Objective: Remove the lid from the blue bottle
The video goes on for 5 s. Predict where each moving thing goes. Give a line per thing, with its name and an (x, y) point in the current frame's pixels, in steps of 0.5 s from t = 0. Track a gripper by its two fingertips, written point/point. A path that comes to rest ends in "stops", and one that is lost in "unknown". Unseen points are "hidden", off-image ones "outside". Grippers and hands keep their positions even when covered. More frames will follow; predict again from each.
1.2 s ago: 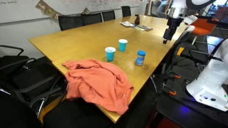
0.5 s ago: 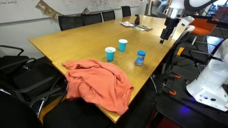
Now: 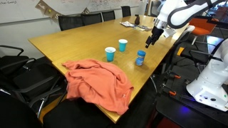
blue bottle lid: (141, 53) (141, 53) (141, 53) (141, 53) (141, 53) (142, 53) (143, 46) (145, 44) (147, 42) (149, 41) (147, 45)
gripper: (152, 45)/(147, 47) (146, 49)/(141, 52) (145, 50)/(139, 53) (144, 51)/(138, 53) (143, 52)/(138, 54) (144, 51)/(138, 53) (145, 45)/(139, 46) (149, 38)/(143, 38) (153, 38)/(146, 38) (152, 40)/(146, 40) (150, 45)/(144, 45)

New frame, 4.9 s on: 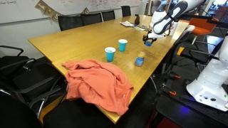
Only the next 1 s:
blue bottle lid: (148, 44) (144, 49) (143, 51)
gripper: (151, 44)/(145, 44) (148, 49)/(142, 49) (145, 45)/(138, 44)

